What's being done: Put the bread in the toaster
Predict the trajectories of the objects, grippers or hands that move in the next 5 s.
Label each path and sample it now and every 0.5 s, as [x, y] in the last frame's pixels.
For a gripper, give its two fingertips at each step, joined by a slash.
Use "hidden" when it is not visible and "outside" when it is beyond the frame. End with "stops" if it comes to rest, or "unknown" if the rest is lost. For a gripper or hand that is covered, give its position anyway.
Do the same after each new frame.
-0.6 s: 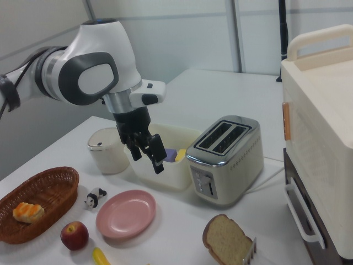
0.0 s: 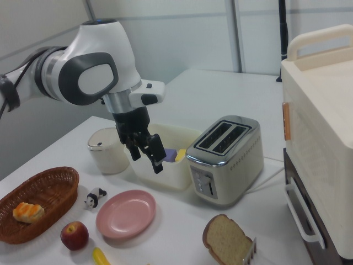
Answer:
slice of bread: [228, 242] [228, 242] [228, 242] [228, 242] [228, 242] [228, 242] [228, 211] [227, 161] [225, 114] [221, 121] [221, 127]
gripper: [159, 171]/[139, 160] [160, 171]/[139, 161] [173, 179]/[150, 172] [203, 202]/[179, 196] [228, 219]/[204, 215] [220, 225]/[213, 224] [222, 214]/[219, 213] [216, 153]/[214, 152] [211, 99]/[209, 98] [206, 108]/[204, 107] [210, 117]/[205, 114]

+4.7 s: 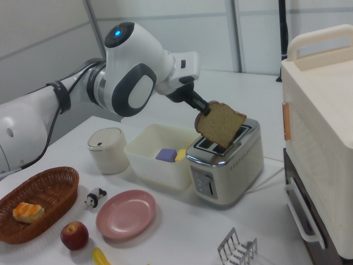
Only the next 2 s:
slice of bread: [220, 124] [223, 129] [227, 135] [230, 141] [230, 141]
gripper: [208, 113]/[206, 112] [214, 121]/[202, 113] [205, 128]/[187, 114] [146, 153]/[127, 140] [130, 169]/[109, 156]

